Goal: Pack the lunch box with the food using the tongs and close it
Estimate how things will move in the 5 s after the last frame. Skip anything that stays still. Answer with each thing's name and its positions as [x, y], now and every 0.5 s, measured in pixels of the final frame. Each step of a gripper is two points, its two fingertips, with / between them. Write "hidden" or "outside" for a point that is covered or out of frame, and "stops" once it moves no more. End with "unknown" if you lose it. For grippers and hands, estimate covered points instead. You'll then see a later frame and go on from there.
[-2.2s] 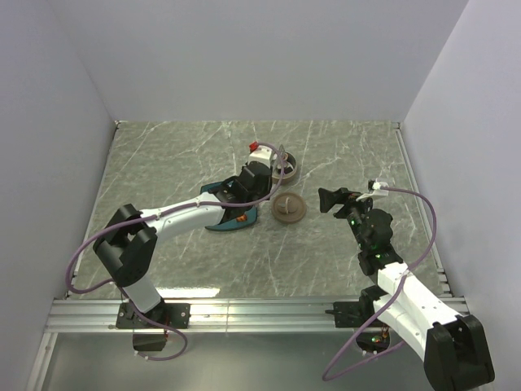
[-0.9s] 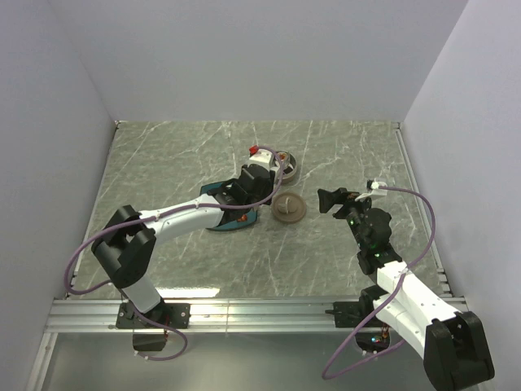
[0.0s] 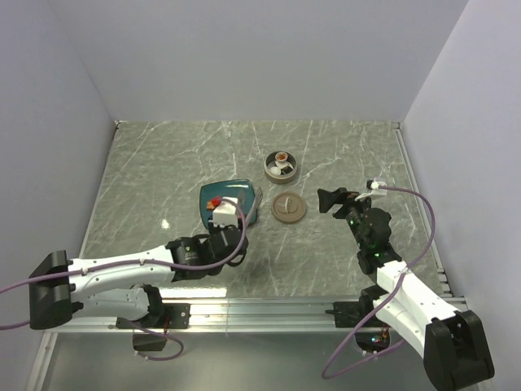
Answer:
metal tongs: [242, 218] [233, 230] [236, 235] [238, 237] [238, 235] [239, 211] [263, 185] [277, 177] stops
red-orange food piece: [242, 218] [242, 218] [242, 218] [242, 218] [242, 215] [244, 193] [272, 169] [288, 164] [287, 166] [287, 169] [287, 170]
robot's left gripper: [229, 232]/[243, 234] [215, 245]/[230, 245] [222, 250]/[236, 251] [225, 253]/[234, 254] [226, 252]/[233, 253] [228, 228]/[235, 228] [258, 191]/[264, 192] [269, 192]/[275, 194] [267, 193]/[275, 195] [265, 191]/[277, 195] [262, 183]/[274, 186]

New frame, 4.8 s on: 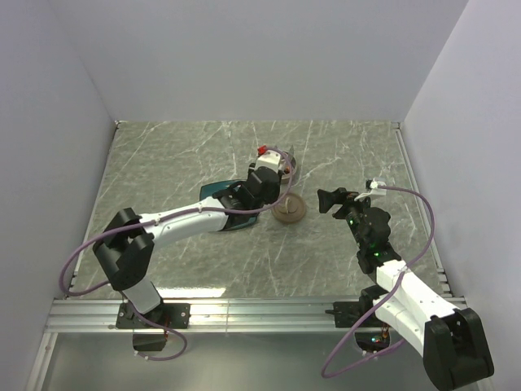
metal tongs: [275, 174] [276, 178] [277, 185] [278, 185] [280, 184] [281, 182] [281, 181] [270, 174] [254, 181] [230, 206] [215, 223]
robot's left gripper: [263, 184]/[275, 187] [262, 187]/[274, 191] [265, 193]/[274, 196] [264, 192]/[271, 194] [262, 191]/[268, 193] [269, 188]/[275, 190] [268, 189]/[279, 193] [263, 183]/[276, 186] [231, 201]/[244, 202] [206, 227]/[220, 226] [202, 236]/[216, 234]

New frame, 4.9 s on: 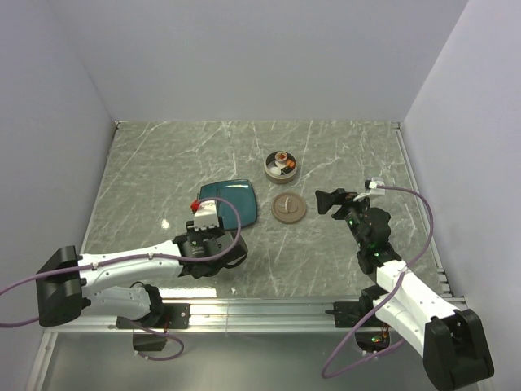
metal tongs: [215, 222] [217, 225] [218, 226] [221, 225] [225, 225] [229, 222] [231, 219] [232, 218] [234, 218] [237, 217] [239, 216]
ridged orange-brown food piece: hidden hidden hidden hidden [212, 204] [217, 203] [221, 201] [223, 201] [225, 201] hidden hidden
robot's left gripper: [201, 235]/[216, 233] [204, 239]/[217, 238] [202, 240]/[215, 239] [205, 240]/[216, 239] [209, 239]/[219, 240] [211, 239]/[219, 240] [217, 230]/[223, 230] [216, 227]/[227, 228] [217, 230]/[229, 232] [219, 231]/[227, 232] [226, 223]/[233, 224]

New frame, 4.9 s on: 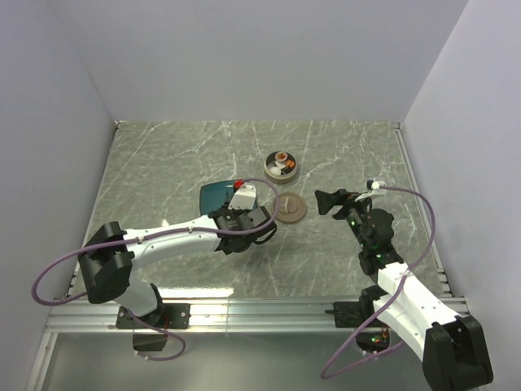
metal tongs: [239, 216] [241, 220] [245, 225] [248, 230] [251, 232] [252, 232] [250, 230] [253, 235] [257, 237] [267, 238] [266, 239]
ridged orange-brown food piece: hidden hidden hidden [238, 208] [242, 210] [245, 210] [246, 210] hidden hidden [262, 210] [263, 209]
robot's left gripper: [226, 223]/[232, 224] [224, 228]/[234, 230] [227, 235]/[237, 237] [229, 239]/[239, 242] [233, 242]/[239, 244] [234, 241]/[238, 243] [230, 238]/[237, 240] [235, 239]/[246, 242] [237, 238]/[249, 241] [254, 239]/[266, 244] [251, 244]/[263, 249]

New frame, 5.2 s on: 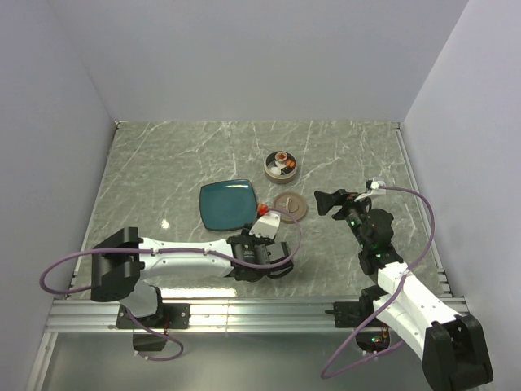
metal tongs: [260, 239] [255, 239] [259, 248] [260, 248] [260, 248] [262, 249] [266, 245] [263, 233] [256, 213] [269, 189] [276, 190]
robot's left gripper: [244, 244]/[256, 248] [237, 239]/[248, 242] [236, 236]/[251, 241] [224, 215]/[253, 219] [219, 226]/[245, 233] [225, 238]/[247, 248] [244, 244]/[248, 246] [253, 253]/[254, 253] [241, 218]/[241, 218] [257, 196]/[257, 196] [265, 197]/[265, 197]
robot's right gripper: [316, 191]/[338, 191] [316, 191]/[338, 191] [312, 195]/[333, 195] [278, 203]/[298, 196] [261, 208]/[282, 201] [266, 205]/[287, 198] [272, 205]/[294, 198] [281, 202]/[304, 196] [293, 202]/[315, 196] [283, 212]/[297, 199] [283, 229]/[290, 211]

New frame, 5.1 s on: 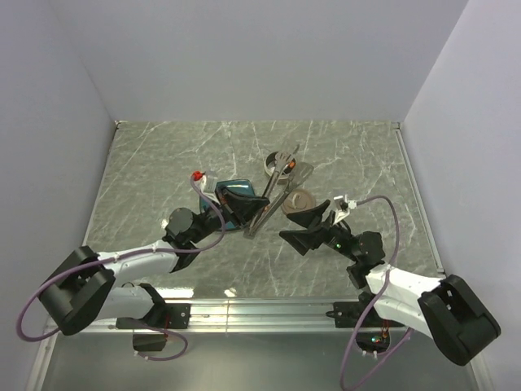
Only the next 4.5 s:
metal tongs: [278, 191] [287, 206] [291, 212] [287, 206] [292, 211] [299, 217] [304, 220] [307, 222] [312, 226] [316, 219]
robot's left gripper: [268, 200]/[269, 200] [278, 218]/[278, 218] [281, 223]/[281, 223] [278, 218]/[278, 219] [283, 225]/[283, 225] [289, 230]/[289, 230] [294, 230]/[294, 230] [296, 231]/[296, 232] [272, 207]/[277, 217] [270, 204]/[281, 225]
robot's right gripper: [280, 231]/[287, 214] [284, 228]/[290, 207] [282, 225]/[288, 203] [284, 230]/[289, 208] [287, 232]/[292, 208] [284, 233]/[288, 209] [283, 232]/[288, 209] [283, 230]/[287, 213] [295, 223]/[296, 218] [284, 214]/[285, 209]

